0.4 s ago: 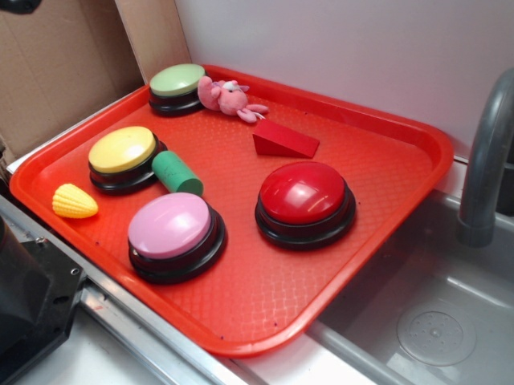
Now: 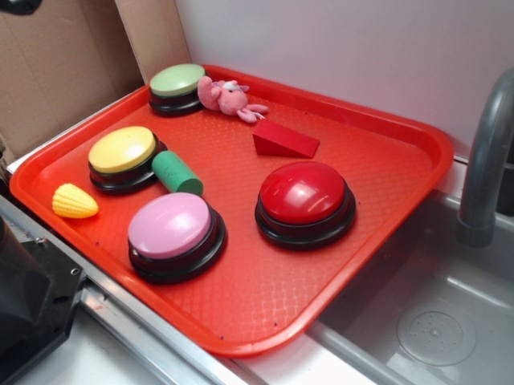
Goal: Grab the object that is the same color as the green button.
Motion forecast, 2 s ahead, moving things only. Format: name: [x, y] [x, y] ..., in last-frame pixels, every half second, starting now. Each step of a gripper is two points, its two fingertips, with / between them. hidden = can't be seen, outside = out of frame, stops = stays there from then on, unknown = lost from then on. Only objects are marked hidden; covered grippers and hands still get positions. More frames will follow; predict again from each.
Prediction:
robot's right gripper: outside/[26, 16] [47, 85]/[112, 68] [136, 154]/[198, 127] [156, 197]/[212, 172] [168, 199]/[209, 181]

